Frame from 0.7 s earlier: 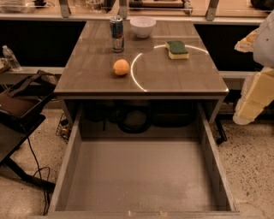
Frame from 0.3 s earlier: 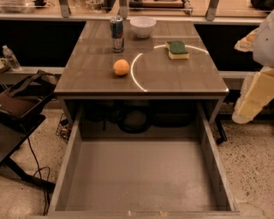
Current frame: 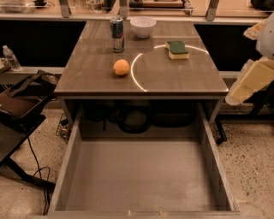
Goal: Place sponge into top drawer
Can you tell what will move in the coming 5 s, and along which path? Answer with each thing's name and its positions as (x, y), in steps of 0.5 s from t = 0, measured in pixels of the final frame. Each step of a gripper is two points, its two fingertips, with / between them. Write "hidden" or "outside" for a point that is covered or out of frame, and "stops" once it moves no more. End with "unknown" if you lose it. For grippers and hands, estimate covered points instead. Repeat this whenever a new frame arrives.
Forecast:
robot gripper with yellow fingers: (230, 102)/(245, 34) (213, 86)/(249, 39) (204, 73)/(246, 39) (197, 63)/(237, 37) (188, 56)/(225, 36) (177, 48)/(211, 34) (167, 46)/(198, 33) (160, 49)/(189, 37) (162, 51)/(185, 42) (166, 52)/(182, 45) (166, 52)/(180, 44)

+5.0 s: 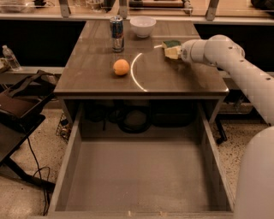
green and yellow sponge: (173, 48) (173, 38) (184, 42) (199, 52) (214, 62) (221, 87) (227, 111) (220, 126) (207, 144) (193, 154) (178, 156)
robot gripper with yellow fingers: (166, 52)/(180, 44) (166, 43)/(180, 35) (177, 47)/(192, 38) (191, 59)/(208, 47) (206, 70)/(224, 56) (215, 96)/(231, 80) (223, 121)/(237, 104) (214, 137)/(230, 120) (202, 155)/(215, 137) (188, 165)/(200, 146) (174, 167)/(186, 148)

